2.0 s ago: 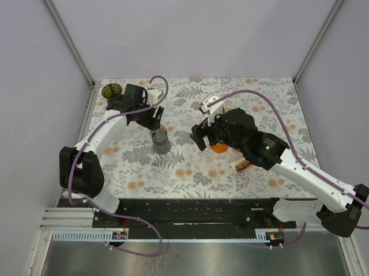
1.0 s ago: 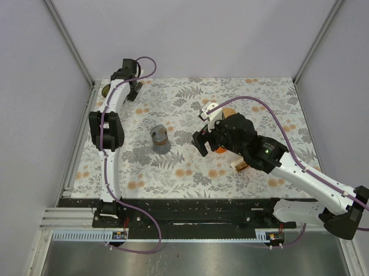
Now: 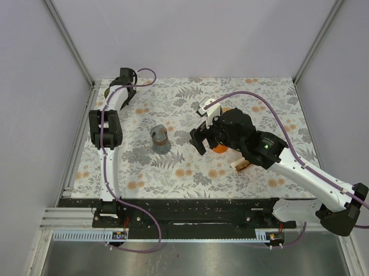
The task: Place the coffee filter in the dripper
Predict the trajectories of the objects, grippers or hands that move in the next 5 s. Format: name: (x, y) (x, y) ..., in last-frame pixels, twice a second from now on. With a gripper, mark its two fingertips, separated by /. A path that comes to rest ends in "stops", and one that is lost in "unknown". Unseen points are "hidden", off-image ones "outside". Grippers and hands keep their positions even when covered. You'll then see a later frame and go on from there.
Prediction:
dark green glass dripper: (113, 94) (122, 96) (143, 110) (153, 121) (157, 126) stops
robot's left gripper: (120, 102)/(121, 103) (121, 102)/(122, 103) (144, 111)/(145, 112) (157, 131)/(157, 132) (159, 133)/(160, 134) (157, 122)/(164, 139) (153, 108)/(167, 127) (137, 119)/(152, 136) stops
robot's right gripper: (190, 140)/(205, 125) (196, 138)/(212, 123) (204, 134)/(224, 123) (215, 136)/(235, 127) (215, 138)/(236, 128) (215, 138)/(236, 128) (227, 137)/(247, 129) (210, 172)/(212, 165) (233, 175)/(232, 168) (232, 171)/(232, 165) (228, 165)/(228, 158)

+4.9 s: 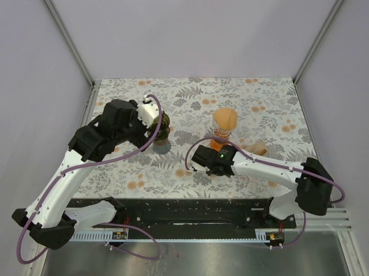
orange coffee filter pack: (249, 156) (249, 157) (248, 158) (247, 158) (243, 158) (235, 157) (222, 160) (221, 161) (222, 158) (222, 157) (218, 150)
robot's left gripper: (137, 121)/(153, 138) (139, 119)/(154, 136) (139, 119)/(155, 136) (139, 119)/(155, 136) (141, 120)/(155, 138) (147, 122)/(159, 140) (166, 131)/(170, 149) (206, 165)/(204, 182) (211, 168)/(210, 175) (214, 183)/(212, 189) (215, 175)/(214, 182)
robot's right gripper: (230, 165)/(230, 158) (233, 141)/(246, 128) (252, 140)/(271, 138) (255, 147)/(265, 147) (257, 149)/(257, 149) (259, 142)/(259, 142) (240, 145)/(240, 145) (235, 146)/(235, 146) (236, 146)/(236, 146) (234, 144)/(234, 144) (236, 140)/(236, 140)

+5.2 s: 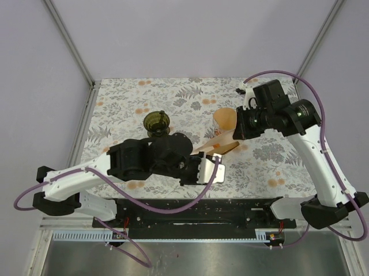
orange coffee filter pack: (217, 147) (207, 155) (198, 164) (197, 163) (195, 166) (192, 168) (191, 168) (194, 170) (200, 172) (203, 169) (203, 167)
robot's left gripper: (210, 172)/(210, 179) (196, 161)/(197, 175) (204, 162)/(205, 172) (207, 168)/(207, 168) (198, 158)/(198, 158) (195, 167)/(195, 167) (195, 167)/(195, 167) (195, 164)/(195, 164) (191, 158)/(192, 168) (196, 181)/(196, 186) (197, 182)/(195, 190)
robot's right gripper: (233, 137)/(233, 137) (216, 147)/(216, 147) (215, 153)/(215, 153) (214, 152)/(214, 152) (209, 151)/(215, 150) (211, 150)/(221, 146) (207, 148)/(218, 144) (207, 149)/(207, 149) (209, 149)/(209, 149) stops

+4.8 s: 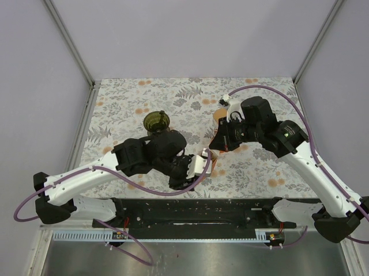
orange coffee filter pack: (203, 167) (202, 167) (202, 167) (203, 166) (204, 163) (203, 164) (206, 168) (209, 169) (225, 121) (245, 81) (256, 98)
brown paper coffee filter: hidden hidden hidden hidden hidden (200, 166) (199, 162) (171, 133) (150, 124) (135, 118) (139, 120)
robot's left gripper: (196, 182)/(195, 190) (199, 178)/(198, 185) (200, 177)/(200, 180) (202, 173)/(202, 176) (201, 167)/(202, 170) (200, 170)/(200, 170) (193, 165)/(193, 165) (169, 134)/(169, 134) (145, 119)/(145, 119) (136, 118)/(136, 118) (137, 120)/(137, 120)
robot's right gripper: (210, 146)/(210, 146) (210, 146)/(210, 146) (210, 146)/(210, 146) (210, 145)/(210, 145) (210, 144)/(210, 144) (213, 143)/(213, 143) (215, 147)/(215, 147) (219, 150)/(219, 150) (225, 105)/(225, 105) (264, 62)/(264, 62) (275, 92)/(275, 92)

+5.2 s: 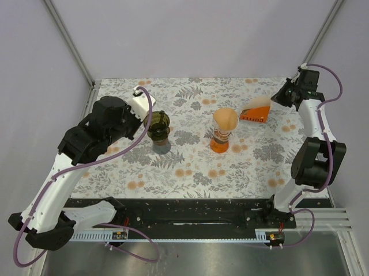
orange coffee filter pack: (256, 110) (253, 118) stops
brown paper coffee filter: (140, 121) (143, 123) (147, 122) (148, 111) (144, 106) (144, 105) (143, 105) (142, 104) (143, 108) (147, 94) (151, 108)
robot's left gripper: (139, 120)/(139, 120) (142, 121)/(142, 121) (146, 124)/(146, 124) (149, 113)/(149, 113) (145, 106)/(145, 106) (146, 108)/(146, 108) (145, 108)/(145, 108) (145, 107)/(145, 107) (138, 106)/(145, 103) (119, 99)/(140, 98) (137, 109)/(150, 107)
robot's right gripper: (272, 98)/(272, 98) (269, 108)/(269, 108) (266, 104)/(273, 109) (247, 78)/(258, 80) (156, 113)/(170, 102) (145, 115)/(156, 105) (144, 117)/(156, 105) (147, 118)/(153, 111) (157, 108)/(157, 108) (159, 99)/(159, 99) (160, 111)/(160, 111)

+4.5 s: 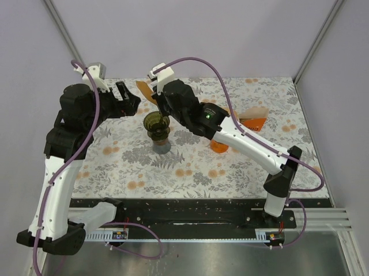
brown paper coffee filter: (147, 93) (151, 109) (153, 116) (152, 117) (151, 119) (154, 120) (155, 121) (154, 121) (155, 121) (156, 120) (158, 120)
robot's left gripper: (119, 99)/(140, 98) (138, 110)/(150, 107) (141, 115)/(148, 114) (144, 118)/(144, 118) (143, 119)/(143, 119) (146, 119)/(146, 119) (140, 110)/(152, 114) (142, 112)/(154, 117) (151, 115)/(153, 116) (150, 115)/(155, 117) (144, 110)/(157, 117)
robot's right gripper: (158, 99)/(158, 99) (160, 111)/(160, 111) (161, 115)/(161, 115) (164, 114)/(164, 114) (160, 111)/(161, 110) (163, 114)/(163, 114) (163, 114)/(163, 114) (162, 115)/(162, 115) (161, 114)/(162, 114) (160, 111)/(166, 108) (161, 111)/(168, 107)

